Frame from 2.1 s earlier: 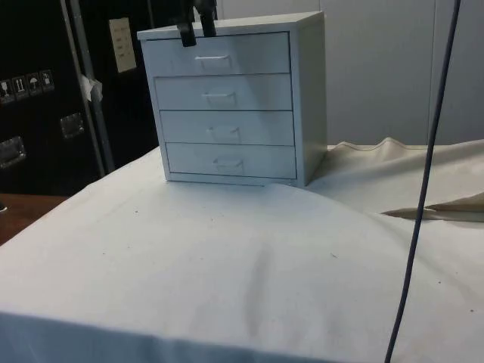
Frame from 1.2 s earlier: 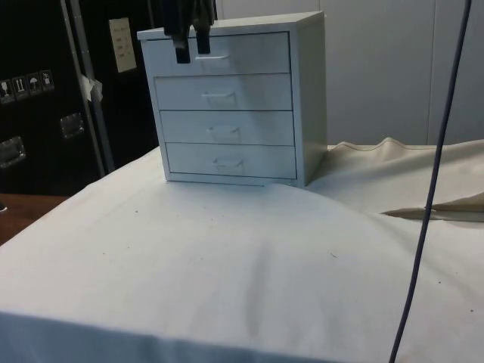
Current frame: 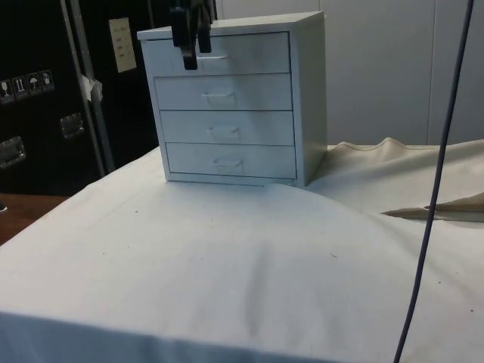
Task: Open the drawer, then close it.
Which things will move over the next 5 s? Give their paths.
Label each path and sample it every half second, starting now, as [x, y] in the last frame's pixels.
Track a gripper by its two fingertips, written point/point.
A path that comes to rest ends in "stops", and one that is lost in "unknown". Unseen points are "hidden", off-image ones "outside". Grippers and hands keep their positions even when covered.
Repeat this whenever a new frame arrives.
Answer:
black robot gripper: [191, 68]/[206, 51] [190, 74]/[206, 53] [189, 81]/[206, 54] [191, 84]/[207, 54] [196, 87]/[211, 56] [202, 91]/[214, 57] [203, 90]/[214, 55] [204, 89]/[215, 54] [204, 89]/[215, 54] [204, 90]/[214, 59] [207, 84]/[213, 64]

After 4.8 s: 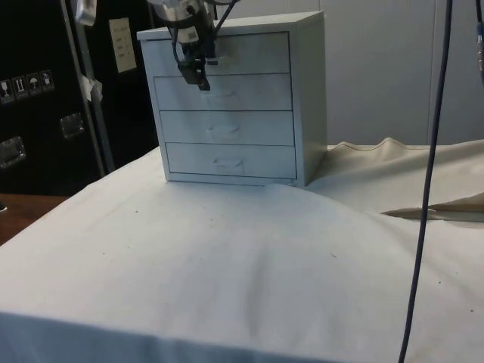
light grey metal drawer: [217, 54] [217, 55] [216, 55] [216, 55] [215, 56] [213, 56] [208, 58] [202, 61] [196, 64] [195, 68] [196, 72]
black robot gripper: [206, 89]/[213, 64] [209, 76]/[213, 64] [211, 71]/[213, 64] [211, 71]/[213, 64] [209, 71]/[210, 64] [204, 72]/[205, 65] [195, 75]/[197, 68] [183, 80]/[185, 73] [173, 88]/[174, 81] [168, 94]/[171, 85] [168, 96]/[172, 86]

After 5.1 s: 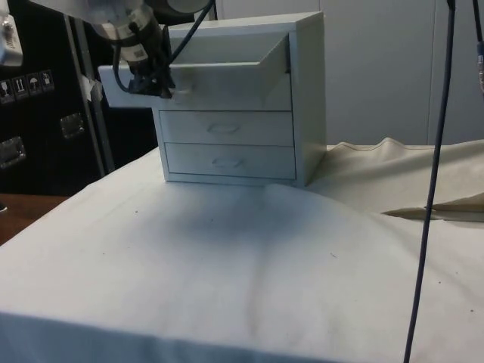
light grey metal drawer: [196, 73] [198, 79] [199, 82] [199, 82] [199, 82] [199, 82] [199, 81] [200, 76] [201, 69] [204, 65] [207, 62]
black robot gripper: [168, 97]/[172, 86] [162, 107]/[175, 71] [160, 117]/[174, 73] [160, 128]/[172, 92] [164, 124]/[169, 108] [170, 121]/[172, 116] [174, 121]/[176, 116] [176, 111]/[178, 106] [178, 96]/[179, 91] [185, 89]/[186, 84] [192, 83]/[194, 78]

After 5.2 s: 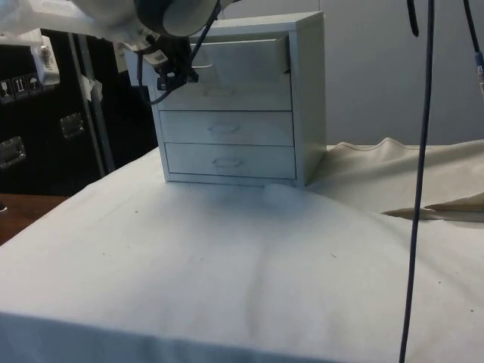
light grey metal drawer: [208, 61] [212, 58] [214, 56] stops
black robot gripper: [195, 81]/[197, 76] [202, 77]/[203, 71] [208, 74]/[210, 68] [213, 71]/[214, 65] [212, 72]/[213, 67] [207, 79]/[209, 73] [201, 87]/[203, 82] [194, 95]/[196, 90] [187, 98]/[189, 93] [179, 104]/[184, 92] [172, 110]/[181, 90]

